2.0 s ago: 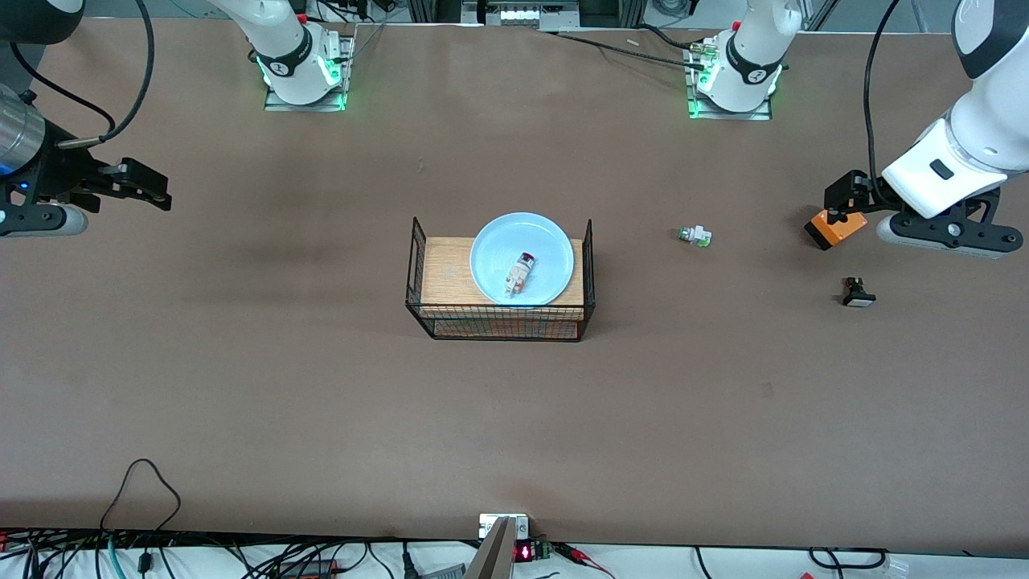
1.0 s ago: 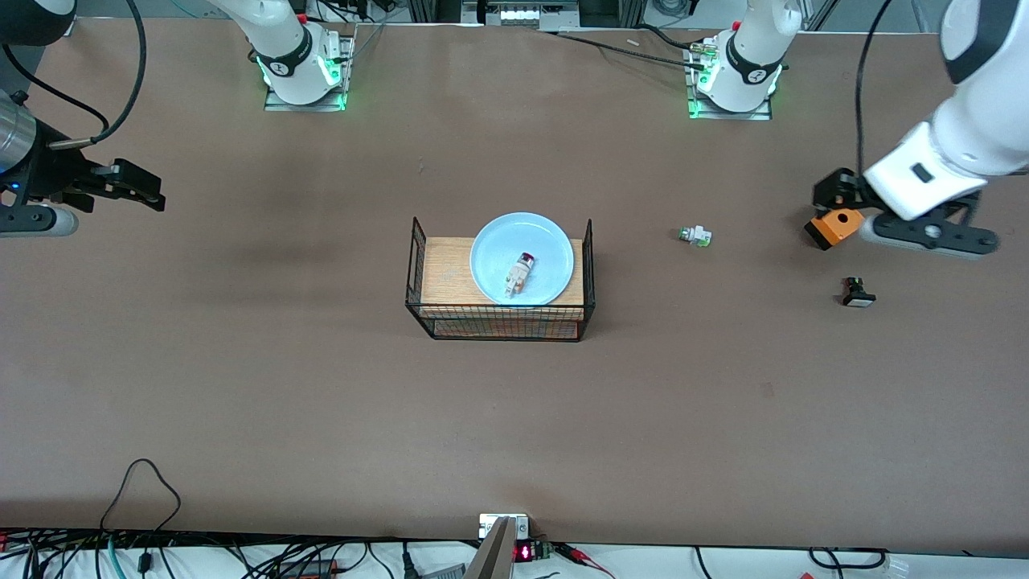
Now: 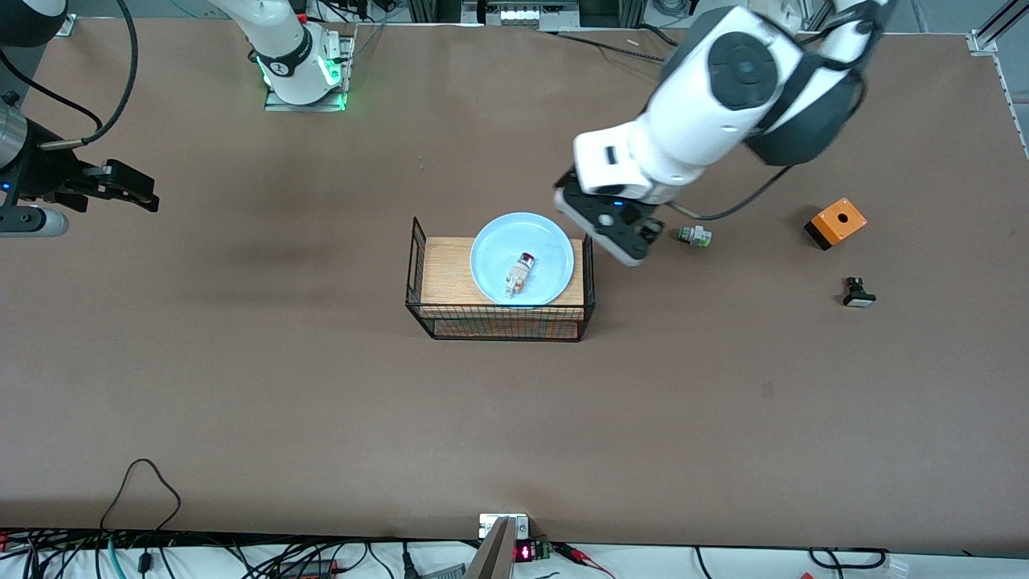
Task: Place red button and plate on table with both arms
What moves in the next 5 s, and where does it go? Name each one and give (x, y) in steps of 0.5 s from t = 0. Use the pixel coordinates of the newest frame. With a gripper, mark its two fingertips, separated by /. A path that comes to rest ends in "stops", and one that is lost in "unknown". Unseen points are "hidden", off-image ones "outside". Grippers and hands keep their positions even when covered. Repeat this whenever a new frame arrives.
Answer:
small white push button with red cap: (519, 273) (519, 273) (519, 273) (519, 273) (519, 273) (543, 264) (605, 240) (723, 275) (787, 313) (779, 323) (769, 319)
robot's left gripper: (566, 210)/(611, 247) (502, 203)/(544, 240) (497, 237)/(534, 271) (502, 257)/(541, 283) (502, 262)/(523, 277) (503, 257)/(518, 267) (588, 214)/(608, 222) (736, 266)/(758, 269) (792, 300)/(810, 302) (763, 314)/(779, 318) (763, 311)/(779, 315)
robot's right gripper: (88, 206)/(153, 206) (87, 206)/(153, 206) (90, 215)/(155, 216) (100, 226)/(164, 226) (104, 227)/(168, 227) (119, 226)/(178, 230) (206, 211)/(259, 233) (279, 213)/(324, 245) (331, 212)/(363, 253) (394, 208)/(424, 249) (433, 199)/(461, 240)

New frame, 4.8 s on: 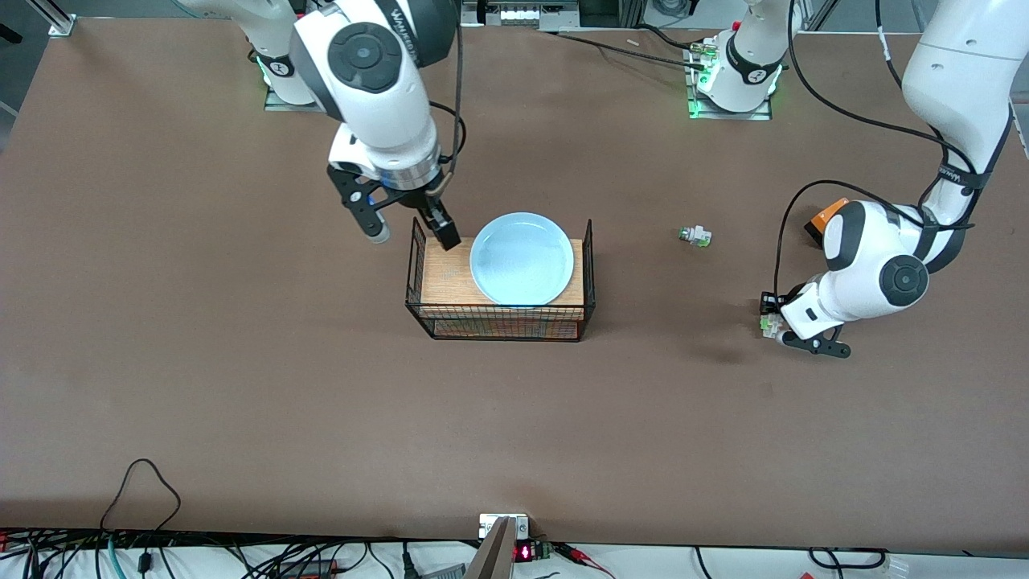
light blue plate: (521, 259) (521, 259) (521, 259) (521, 259) (521, 259) (521, 259) (524, 260) (515, 255) (504, 248) (490, 239) (460, 222)
robot's left gripper: (764, 311)/(778, 315) (761, 309)/(789, 315) (791, 298)/(840, 310) (809, 265)/(864, 279) (838, 223)/(903, 237) (837, 225)/(903, 232) (838, 206)/(904, 212) (830, 203)/(896, 209) stops
robot's right gripper: (418, 202)/(446, 244) (459, 208)/(481, 250) (468, 215)/(487, 256) (469, 216)/(488, 256) (474, 220)/(493, 256) (476, 223)/(493, 254) (479, 231)/(488, 250) (491, 233)/(493, 236) (488, 223)/(489, 225) (468, 190)/(468, 191) (438, 169)/(439, 170)

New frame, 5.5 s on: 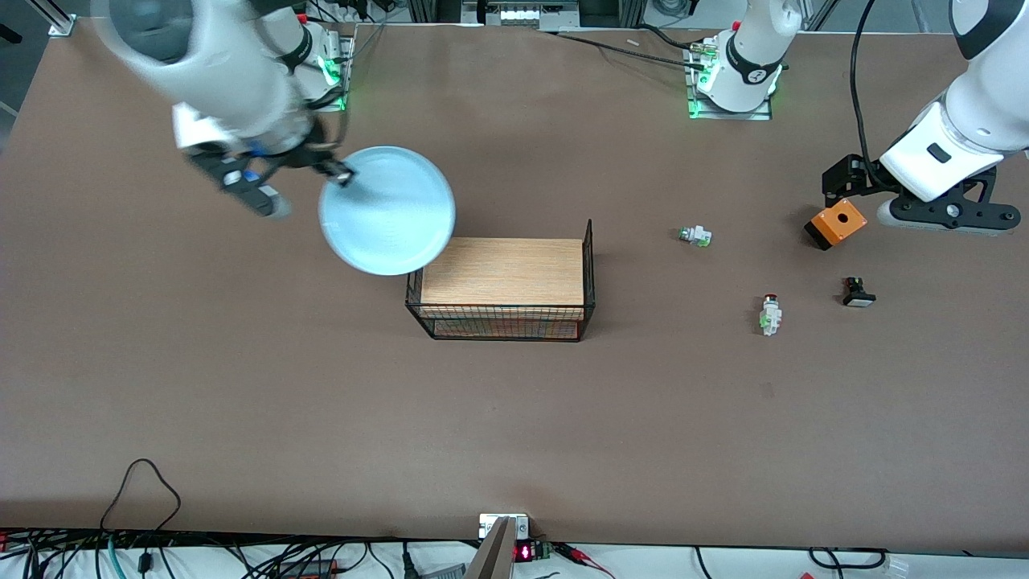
light blue plate: (386, 211) (294, 235) (259, 262) (247, 285) (261, 302) (278, 314) (287, 319) (295, 324) stops
robot's right gripper: (333, 175)/(335, 176) (233, 220)/(235, 221) (197, 258)/(198, 258) (189, 288)/(190, 288) (203, 307)/(204, 307) (230, 319)/(232, 319) (249, 330)/(250, 330) (252, 333)/(253, 333) (242, 335)/(261, 332) (233, 335)/(276, 328) (236, 335)/(278, 328)

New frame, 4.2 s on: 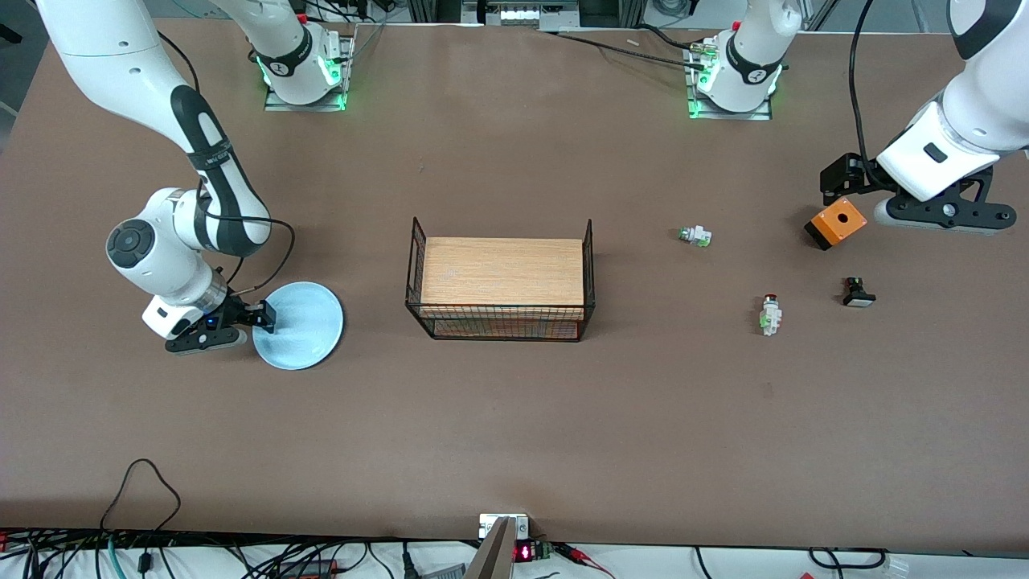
robot's right gripper: (235, 335)/(268, 330) (236, 335)/(278, 328) (231, 338)/(275, 330) (132, 316)/(191, 303) (101, 259)/(171, 249) (69, 231)/(146, 222) (58, 197)/(130, 190) (74, 185)/(142, 179) (81, 186)/(147, 179) (81, 190)/(146, 185) (71, 203)/(138, 198)

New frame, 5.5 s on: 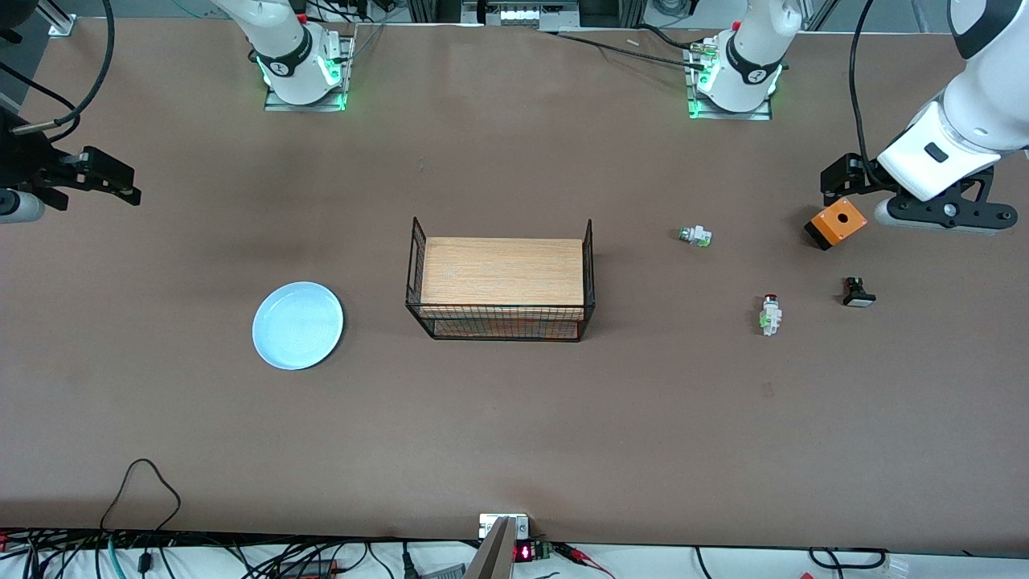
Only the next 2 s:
robot's right gripper: (69, 203)/(136, 199) (80, 174)/(145, 169) (80, 175)/(145, 171) stops

